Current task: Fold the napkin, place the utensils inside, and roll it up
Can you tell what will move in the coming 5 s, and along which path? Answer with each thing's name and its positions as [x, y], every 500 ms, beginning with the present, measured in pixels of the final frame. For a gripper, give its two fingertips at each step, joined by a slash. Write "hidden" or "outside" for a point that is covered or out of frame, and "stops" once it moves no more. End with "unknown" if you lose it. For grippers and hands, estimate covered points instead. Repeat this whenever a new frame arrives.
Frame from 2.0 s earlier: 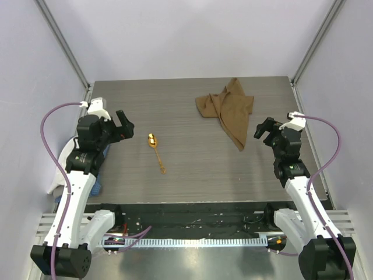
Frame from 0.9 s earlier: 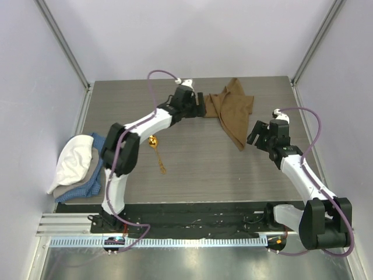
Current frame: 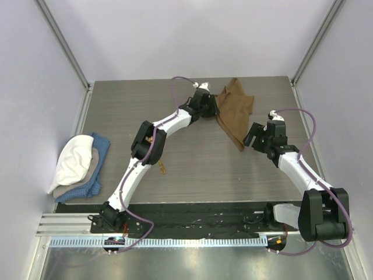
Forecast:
brown cloth napkin: [231, 111] [225, 117] [214, 141] [212, 146] [212, 146] [212, 146] [213, 144] [224, 110] [213, 112] stops
robot's left gripper: [214, 112]/[220, 112] [211, 117]/[212, 117] [197, 147]/[199, 147] [178, 142]/[190, 140] [168, 144]/[179, 143] [171, 140]/[179, 140] [181, 139]/[182, 139] [159, 106]/[159, 106] [162, 134]/[162, 134] stops
robot's right gripper: [244, 140]/[258, 145] [243, 142]/[257, 147] [216, 134]/[230, 136] [194, 134]/[208, 134] [204, 133]/[206, 133] [207, 134]/[208, 134] [213, 129]/[213, 129] [270, 79]/[271, 80] [247, 134]/[258, 138] [245, 140]/[253, 142] [246, 140]/[248, 140]

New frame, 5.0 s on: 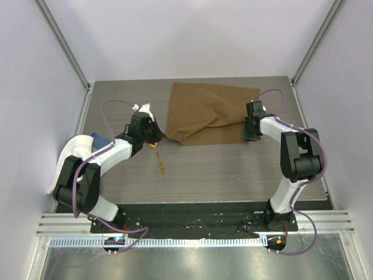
brown cloth napkin: [211, 113] [212, 117] [217, 129] [218, 135] [219, 136] [219, 136] [222, 137] stops
robot's left gripper: [163, 135]/[163, 135] [165, 137]/[165, 137] [167, 150]/[168, 150] [163, 163]/[177, 164] [147, 139]/[166, 137] [139, 128]/[159, 126] [131, 127]/[152, 126] [108, 132]/[127, 124] stops
robot's right gripper: [246, 140]/[248, 140] [255, 143]/[255, 143] [266, 161]/[266, 161] [266, 160]/[276, 163] [229, 146]/[239, 147] [230, 164]/[239, 166] [236, 165]/[246, 167] [190, 158]/[199, 154] [166, 181]/[172, 175] [168, 179]/[172, 174] [169, 179]/[172, 176]

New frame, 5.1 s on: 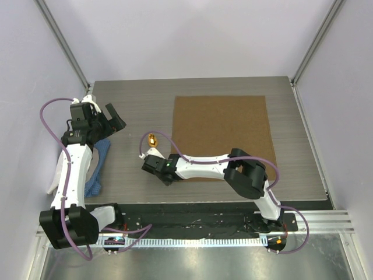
brown cloth napkin: [223, 139] [220, 142] [220, 141] [226, 136] [232, 132] [235, 129] [237, 127] [239, 125] stops
robot's right gripper: [170, 179]/[172, 176] [167, 182]/[167, 182] [179, 159]/[179, 159] [215, 129]/[215, 129] [232, 110]/[232, 110] [243, 105]/[243, 105] [250, 100]/[250, 100] [254, 97]/[254, 97] [256, 96]/[256, 96] [259, 94]/[259, 94] [260, 92]/[260, 92]

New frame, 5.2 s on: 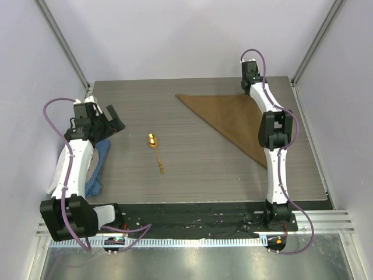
gold spoon: [157, 153] [157, 153] [157, 153] [157, 153] [157, 153] [157, 153] [157, 153] [157, 153] [157, 153] [163, 150] [189, 139]
robot's left gripper: [106, 135]/[124, 125] [106, 135]/[124, 125] [106, 136]/[124, 126] [106, 136]/[124, 126] [107, 136]/[125, 126] [107, 132]/[125, 123] [103, 125]/[121, 115] stops
robot's right gripper: [260, 91]/[260, 91] [259, 93]/[259, 93] [258, 92]/[258, 92] [259, 91]/[259, 91] [255, 93]/[266, 89] [233, 89]/[247, 87] [156, 152]/[164, 147] [155, 152]/[161, 149] [152, 155]/[158, 151] [157, 154]/[157, 154] [187, 148]/[187, 148]

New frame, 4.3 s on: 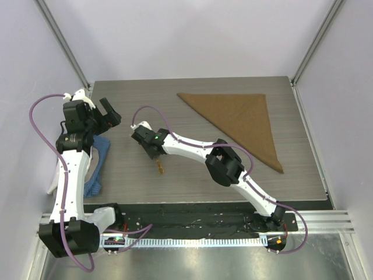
gold spoon: [155, 153] [181, 142] [206, 131] [222, 123] [226, 123] [227, 124] hidden hidden hidden hidden hidden
robot's left gripper: [101, 125]/[120, 115] [101, 125]/[120, 115] [101, 125]/[120, 116] [102, 126]/[120, 116] [102, 126]/[121, 117] [103, 126]/[122, 117] [105, 127]/[123, 118] [105, 127]/[123, 118] [106, 128]/[124, 118] stops
robot's right gripper: [155, 154]/[157, 153] [176, 153]/[176, 153] [205, 131]/[205, 131] [222, 120]/[222, 120] [226, 122]/[226, 122] [226, 124]/[229, 121] [216, 108]/[221, 104] [198, 113]/[202, 109] [199, 112]/[202, 109] [200, 113]/[201, 112] [199, 114]/[199, 114]

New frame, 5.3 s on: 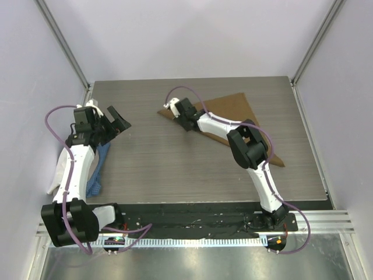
brown cloth napkin: [228, 124] [211, 130] [198, 134] [198, 134] [198, 134] [198, 134] [199, 134] [203, 133] [206, 133] stops
robot's left gripper: [115, 135]/[130, 124] [118, 160]/[130, 145] [118, 160]/[125, 147] [122, 150]/[127, 140] [125, 145]/[127, 139] [127, 142]/[128, 140] [137, 139]/[137, 139] [169, 124]/[170, 124] [197, 132]/[197, 132] [208, 139]/[208, 139] [212, 146]/[212, 146]
robot's right gripper: [186, 125]/[186, 125] [159, 148]/[162, 145] [181, 137]/[187, 134] [223, 138]/[228, 138] [224, 138]/[229, 138] [224, 138]/[230, 138] [226, 138]/[233, 138] [229, 141]/[235, 141] stops

